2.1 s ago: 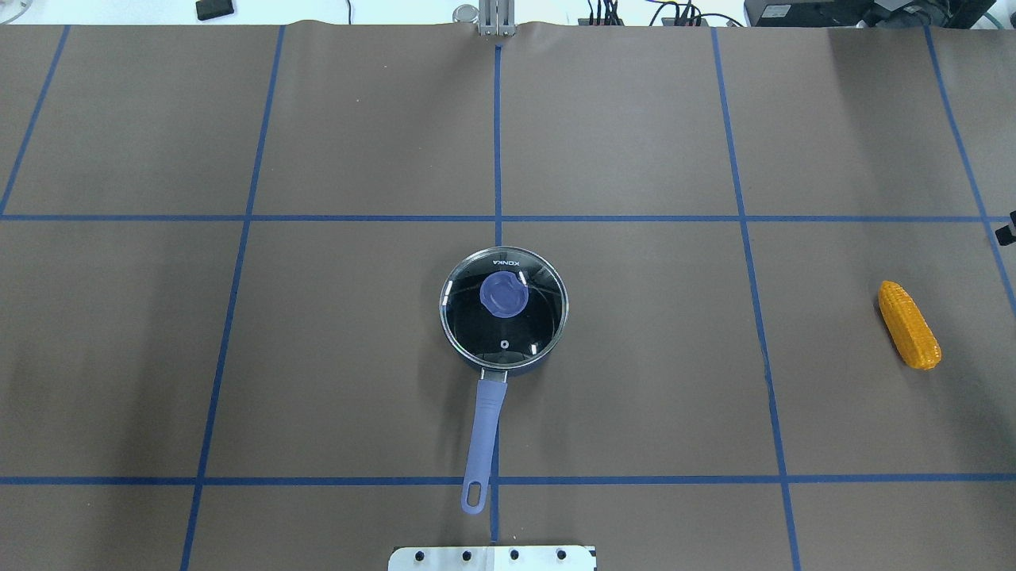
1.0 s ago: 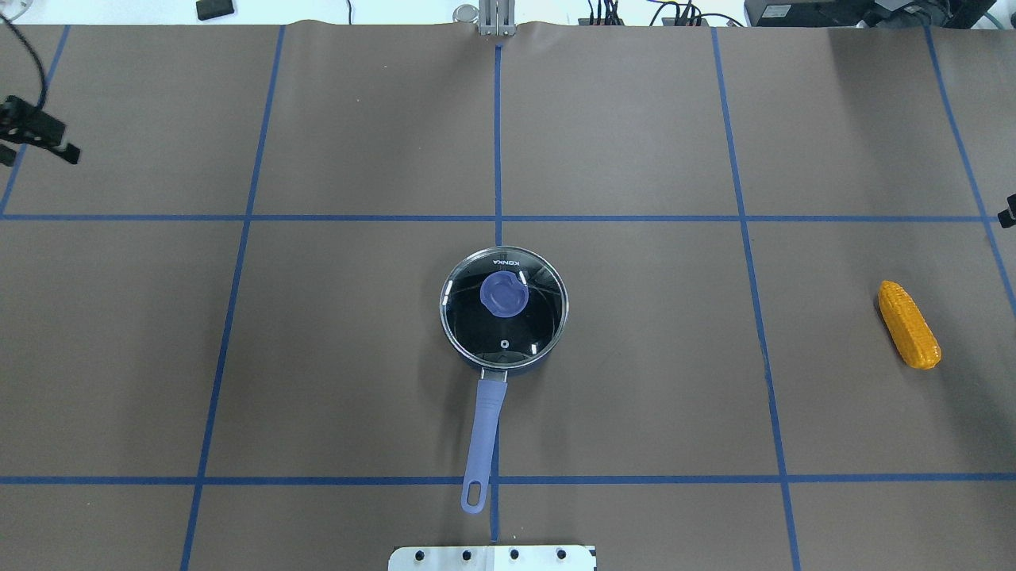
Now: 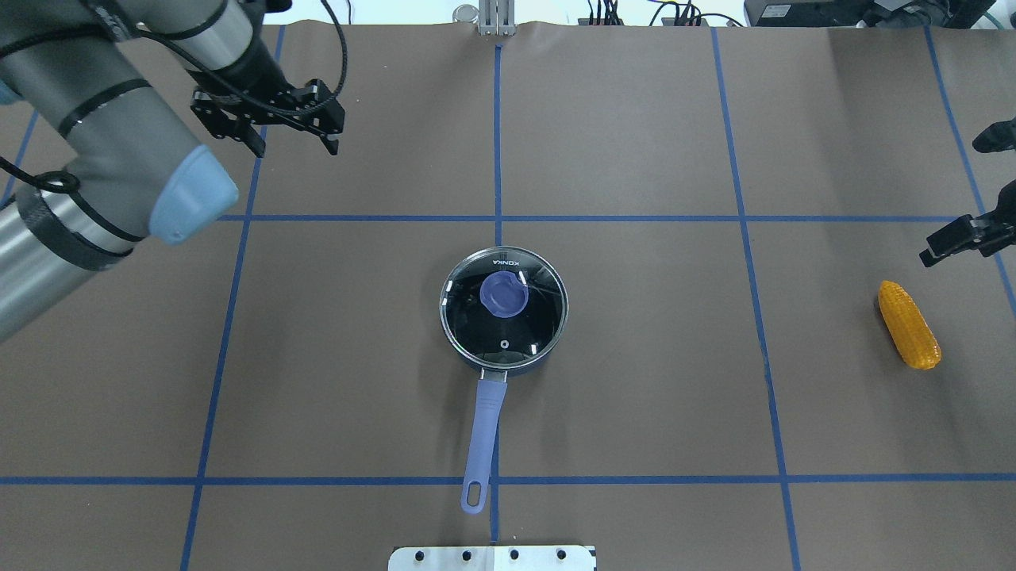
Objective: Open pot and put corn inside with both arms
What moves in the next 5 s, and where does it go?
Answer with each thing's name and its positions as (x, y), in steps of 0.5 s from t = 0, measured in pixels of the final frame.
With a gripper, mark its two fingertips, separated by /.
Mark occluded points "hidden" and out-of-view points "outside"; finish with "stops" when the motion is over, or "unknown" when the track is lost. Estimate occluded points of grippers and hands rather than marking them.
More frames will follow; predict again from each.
yellow corn cob: (908, 325) (908, 325) (908, 325) (909, 325) (909, 325) (890, 304) (844, 264) (817, 243) (802, 236) (792, 236) (780, 236)
robot's left gripper: (277, 155)/(344, 153) (357, 186)/(427, 180) (372, 194)/(442, 189) (373, 194)/(443, 189) (373, 195)/(443, 190) (379, 201)/(448, 197) (426, 251)/(495, 253) (467, 283)/(534, 290) (475, 289)/(541, 297) (480, 292)/(540, 299) (487, 294)/(532, 299)
robot's right gripper: (927, 262)/(981, 252) (909, 300)/(961, 286) (898, 329)/(946, 311) (908, 341)/(938, 328) (910, 341)/(929, 332) (887, 320)/(906, 312) (838, 280)/(857, 272) (798, 253)/(818, 246) (782, 251)/(803, 245) (780, 252)/(801, 246) (768, 257)/(789, 250)

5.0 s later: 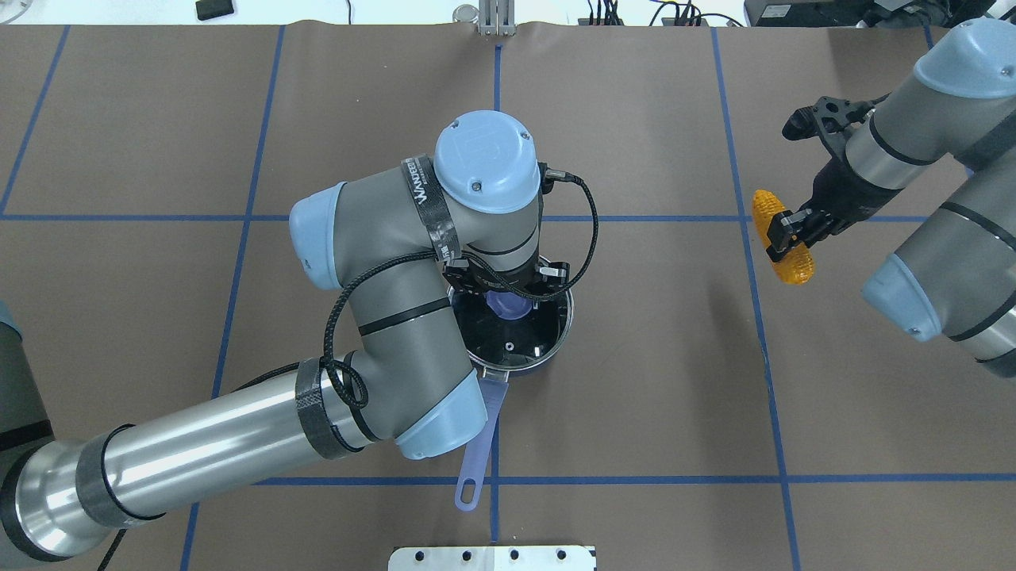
glass lid with blue knob: (510, 309) (504, 299) (471, 282) (383, 254) (296, 225) (214, 209) (157, 237) (119, 276) (118, 282) (130, 287) (130, 287)
yellow corn cob: (781, 236) (740, 240) (689, 251) (619, 274) (549, 297) (504, 320) (518, 329) (527, 328) stops
robot's left gripper: (487, 294)/(532, 299) (483, 284)/(530, 289) (429, 251)/(475, 256) (366, 208)/(411, 216) (294, 189)/(337, 201) (178, 187)/(217, 203) (118, 220)/(154, 238) (91, 255)/(125, 272) (89, 260)/(122, 277) (79, 254)/(126, 278) (23, 216)/(75, 238)
robot's right gripper: (769, 256)/(789, 250) (730, 257)/(752, 252) (636, 279)/(659, 275) (551, 318)/(575, 313) (522, 336)/(553, 328) (515, 325)/(573, 311) (533, 287)/(592, 276) (560, 246)/(619, 237) (589, 229)/(649, 222) (618, 221)/(677, 216) (716, 200)/(775, 197)

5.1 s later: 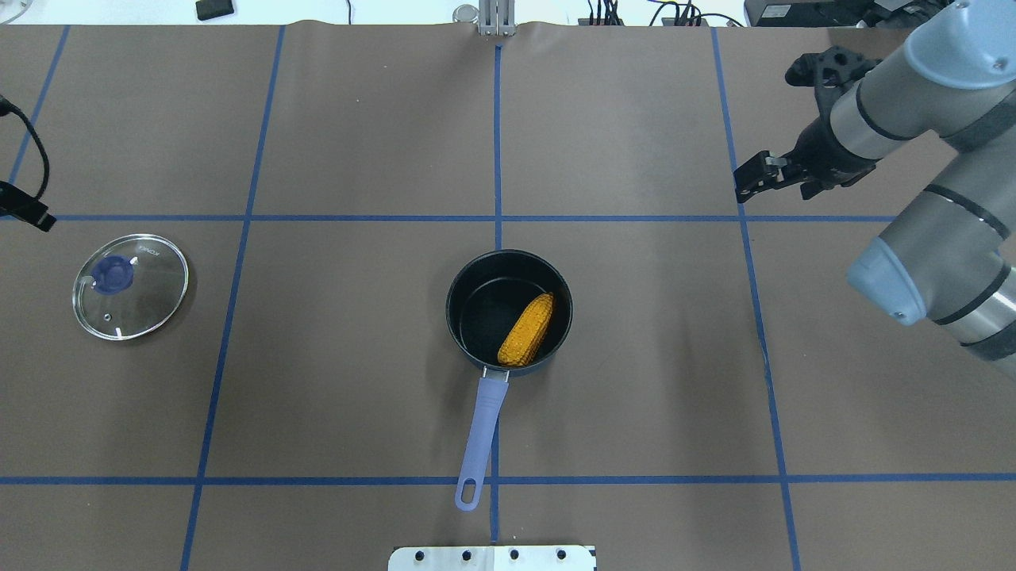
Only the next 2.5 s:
robot's left gripper: outside/(46, 225) outside outside outside stops
robot's right gripper: (744, 195)/(804, 192) (847, 168)/(912, 161) (933, 200)/(997, 195) (1004, 240)/outside outside outside

